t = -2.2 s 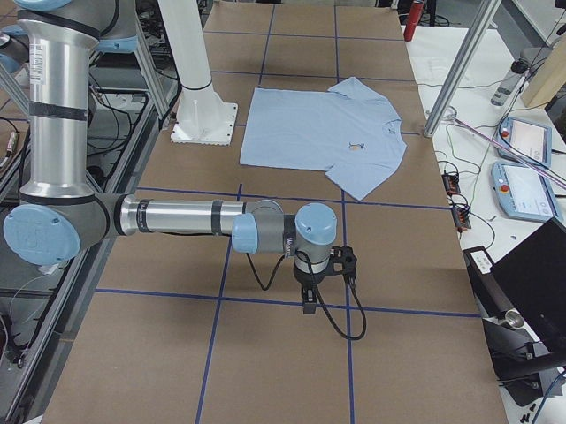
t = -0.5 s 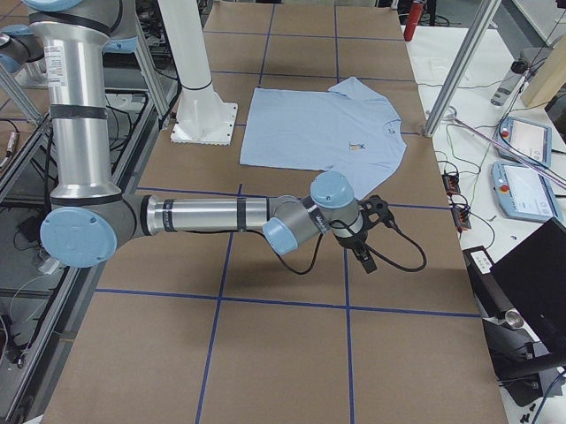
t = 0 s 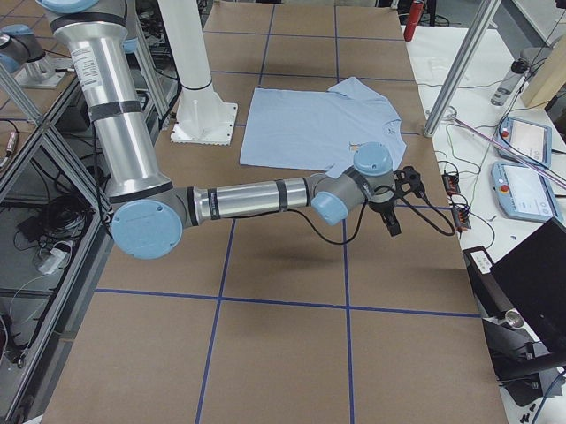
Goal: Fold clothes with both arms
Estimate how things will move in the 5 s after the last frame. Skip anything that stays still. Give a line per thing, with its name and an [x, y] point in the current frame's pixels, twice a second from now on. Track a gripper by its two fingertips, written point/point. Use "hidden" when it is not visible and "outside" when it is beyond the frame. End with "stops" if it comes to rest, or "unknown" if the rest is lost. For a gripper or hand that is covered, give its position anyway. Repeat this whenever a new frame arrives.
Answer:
robot's right gripper: [382, 207]/[393, 231] [380, 165]/[384, 186] [369, 178]/[371, 191] [364, 189]/[366, 201] [361, 190]/[363, 201] [360, 193]/[361, 204] [360, 194]/[361, 202] [362, 191]/[362, 192] [365, 168]/[365, 168] [358, 150]/[358, 150] [357, 148]/[357, 148]

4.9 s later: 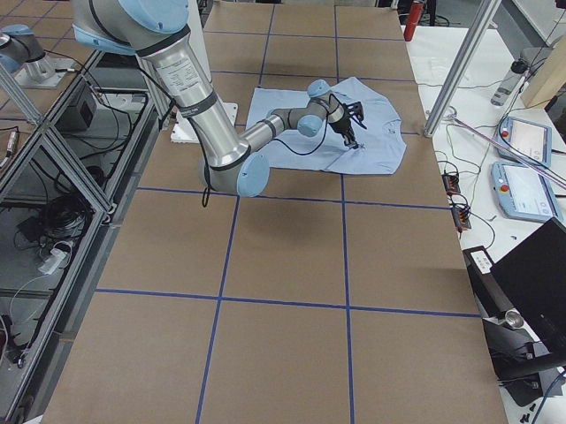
robot's left gripper: outside outside outside outside outside [353, 14]/[347, 20] [355, 48]/[355, 52] [354, 70]/[355, 73] [352, 78]/[353, 81] stops
robot's right gripper: [357, 148]/[357, 148] [359, 146]/[359, 146] [360, 145]/[360, 145] [363, 140]/[362, 145] [374, 125]/[374, 140] [385, 136]/[390, 154] [390, 154]/[396, 175] stops

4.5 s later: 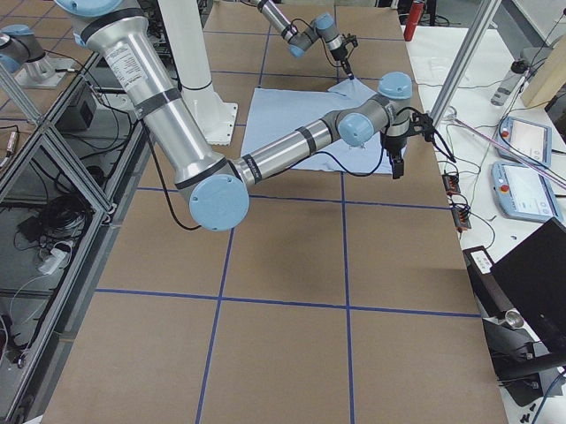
robot's left gripper: [352, 80]/[353, 81] [356, 79]/[356, 79] [353, 92]/[353, 92] [349, 101]/[349, 101] [351, 103]/[351, 103] [351, 101]/[352, 103] [340, 89]/[340, 97] [318, 81]/[316, 88] [288, 77]/[285, 83] [261, 84]/[261, 89] [255, 88]/[255, 92]
robot's right gripper: [390, 157]/[396, 178] [390, 157]/[396, 178] [390, 157]/[395, 178] [389, 158]/[395, 179] [389, 158]/[394, 179] [387, 156]/[393, 177] [369, 152]/[375, 172] [327, 141]/[328, 160] [273, 135]/[268, 153] [257, 135]/[251, 151] [257, 134]/[250, 151]

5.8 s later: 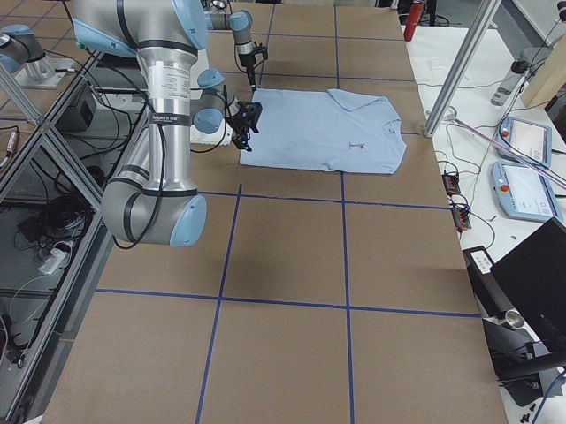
light blue T-shirt: [323, 132] [323, 132] [323, 132] [323, 132] [323, 132] [323, 132] [323, 132] [323, 132] [321, 131] [315, 127] [309, 124]
robot's left gripper: [255, 89]/[255, 93] [255, 90]/[255, 93] [255, 90]/[255, 93] [256, 92]/[256, 92] [256, 91]/[256, 91] [255, 91]/[255, 91] [255, 91]/[255, 92] [255, 92]/[255, 92] [255, 92]/[255, 92] [254, 90]/[254, 90] [246, 66]/[246, 66]
robot's right gripper: [257, 134]/[251, 151] [257, 134]/[251, 151] [257, 134]/[250, 151] [257, 134]/[250, 151] [255, 146]/[249, 158] [251, 154]/[244, 165] [248, 156]/[242, 165] [247, 157]/[243, 163] [246, 161]/[245, 163] [245, 157]/[245, 157] [240, 137]/[240, 137]

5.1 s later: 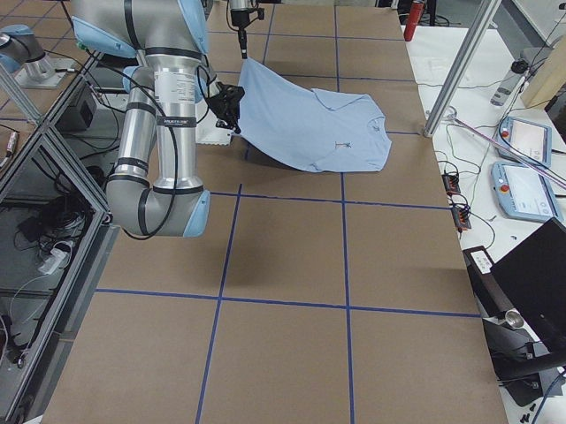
light blue T-shirt: [308, 124] [315, 125] [323, 126] [329, 126] stops
robot's left gripper: [245, 60]/[245, 61] [257, 38]/[257, 38] [297, 40]/[296, 40] [325, 50]/[325, 51] [345, 70]/[345, 70] [355, 81]/[355, 81] [358, 82]/[358, 82] [359, 83]/[359, 84] [351, 73]/[349, 81] [318, 71]/[315, 79] [306, 83]/[305, 87]
robot's right gripper: [239, 133]/[239, 133] [250, 113]/[250, 113] [286, 109]/[286, 109] [329, 125]/[329, 126] [350, 138]/[350, 139] [360, 153]/[360, 153] [363, 157]/[363, 158] [364, 155]/[364, 155] [365, 144]/[363, 152] [365, 136]/[361, 151] [365, 136]/[361, 151]

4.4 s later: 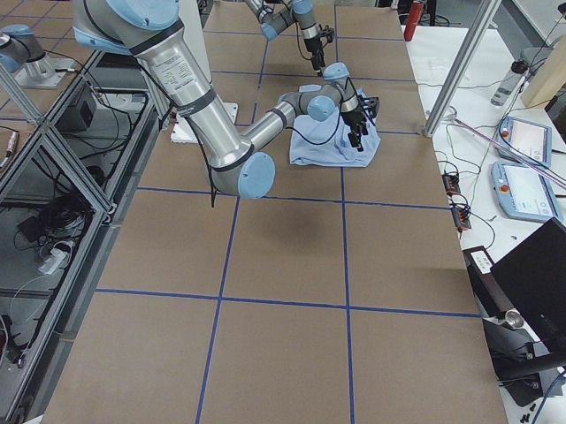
light blue T-shirt: [333, 126] [333, 126] [333, 126] [333, 126] [333, 125] [334, 113] [342, 105] [349, 101] [352, 101] stops
robot's left gripper: [325, 69]/[322, 78] [307, 81]/[305, 87] [304, 87]/[302, 91] [302, 89]/[301, 92] [302, 89]/[302, 89] [324, 73]/[324, 73] [364, 64]/[364, 64] [384, 65]/[384, 65] [379, 57]/[377, 66] stops
robot's right gripper: [366, 136]/[361, 151] [365, 136]/[361, 151] [365, 136]/[361, 151] [365, 137]/[361, 152] [365, 137]/[361, 152] [365, 138]/[361, 153] [366, 136]/[361, 151] [365, 130]/[361, 146] [357, 111]/[350, 126] [343, 111]/[336, 122] [331, 117]/[324, 126]

